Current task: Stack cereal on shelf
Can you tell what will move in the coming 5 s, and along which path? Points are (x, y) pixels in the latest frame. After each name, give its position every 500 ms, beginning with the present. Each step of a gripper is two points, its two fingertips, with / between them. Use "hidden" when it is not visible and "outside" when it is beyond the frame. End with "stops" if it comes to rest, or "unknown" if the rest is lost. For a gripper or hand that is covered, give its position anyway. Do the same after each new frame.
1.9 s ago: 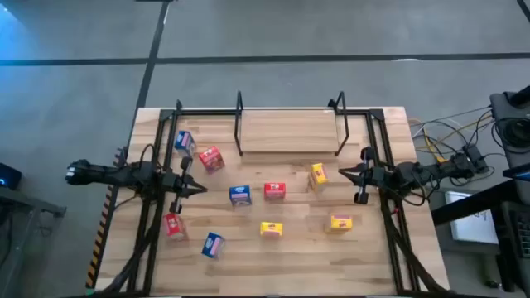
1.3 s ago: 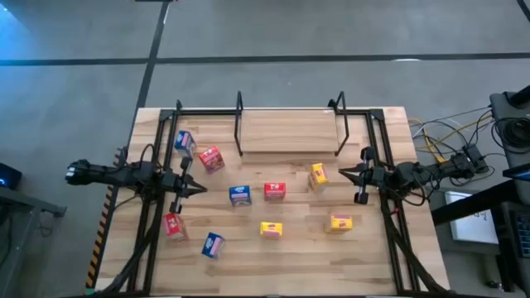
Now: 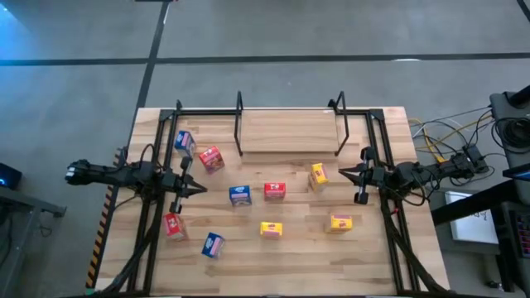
robot's left gripper: (207, 191)/(207, 191) (207, 190)/(207, 190) (179, 172)/(179, 172) (168, 162)/(168, 162) (155, 157)/(155, 157) (154, 156)/(154, 156) stops
robot's right gripper: (335, 174)/(335, 174) (335, 174)/(335, 174) (343, 167)/(343, 167) (344, 158)/(344, 158) (330, 152)/(330, 152) (339, 158)/(339, 158) (330, 152)/(330, 152) (317, 166)/(325, 161) (313, 173)/(324, 166) (314, 175)/(322, 169) (315, 174)/(322, 170)

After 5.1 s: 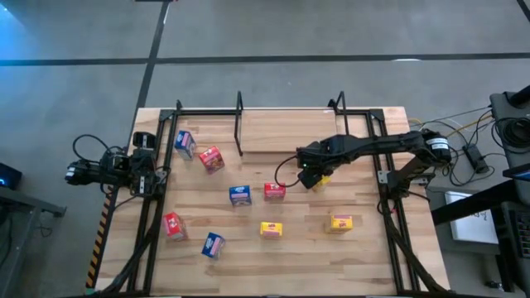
yellow cereal box: (320, 177) hidden hidden hidden hidden (301, 120) (301, 120) hidden (301, 120) stops
robot's right gripper: (314, 175)/(321, 170) (301, 162)/(305, 158) (292, 124)/(296, 119) (300, 121)/(301, 115) (296, 125)/(297, 117) (295, 124)/(296, 112) (294, 122)/(295, 111) (294, 118)/(295, 107) (294, 122)/(296, 115) (299, 135)/(299, 135) (299, 140)/(299, 140)

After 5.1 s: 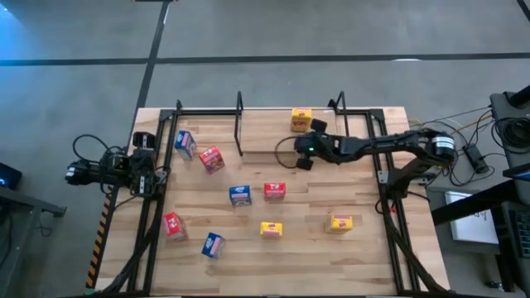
robot's right gripper: (299, 138)/(299, 138) (303, 128)/(303, 128) (297, 131)/(297, 131) (298, 130)/(298, 130) (300, 128)/(300, 128) (297, 128)/(297, 128) (297, 126)/(297, 126) (299, 124)/(299, 124) (298, 122)/(298, 122) (299, 121)/(299, 121) (297, 126)/(297, 126)

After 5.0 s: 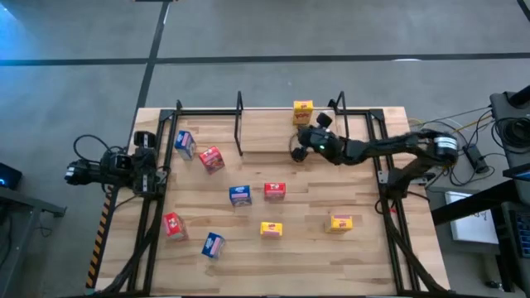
red cereal box: (275, 192) (275, 192) (275, 192) (275, 192) (275, 192) (275, 192) (275, 192) (275, 190) (275, 170) (265, 126) (261, 116)
robot's left gripper: (155, 152)/(155, 152) (183, 162)/(183, 162) (245, 171)/(245, 171) (267, 179)/(267, 179) (276, 180)/(277, 190) (278, 178)/(278, 194) (276, 184)/(275, 196) (275, 186)/(275, 194) (277, 162)/(276, 171) (265, 117)/(265, 125) (259, 107)/(259, 114)
robot's right gripper: (297, 126)/(297, 126) (311, 147)/(311, 147) (323, 155)/(323, 155) stops

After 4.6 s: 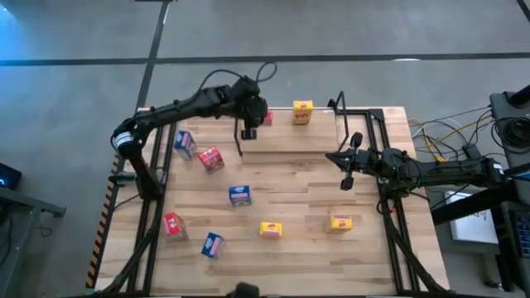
robot's left gripper: (262, 112)/(262, 120) (259, 107)/(259, 114) (258, 106)/(259, 115) (257, 101)/(258, 111) (257, 106)/(258, 117) (260, 126)/(261, 128) (256, 123)/(256, 123) (259, 123)/(259, 123) (258, 120)/(258, 120) (258, 120)/(258, 120) (262, 122)/(262, 123)

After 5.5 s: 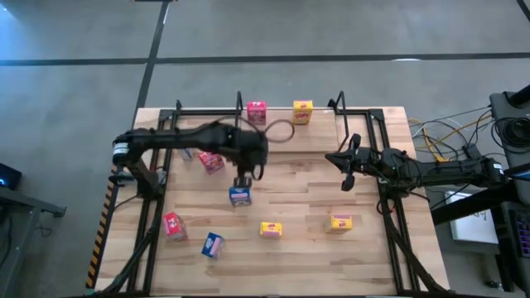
blue cereal box: (240, 196) (240, 196) (240, 196) (240, 196) (240, 196) (240, 196) (244, 196) (262, 183) (283, 153) (285, 138) (283, 138)
robot's left gripper: (254, 167)/(254, 167) (243, 186)/(243, 186) (240, 181)/(240, 190) (241, 182)/(242, 197) (242, 186)/(242, 200) (242, 190)/(242, 198) (242, 190)/(242, 197) (260, 178)/(259, 185) (277, 143)/(278, 151) (281, 134)/(283, 141) (280, 132)/(281, 139)

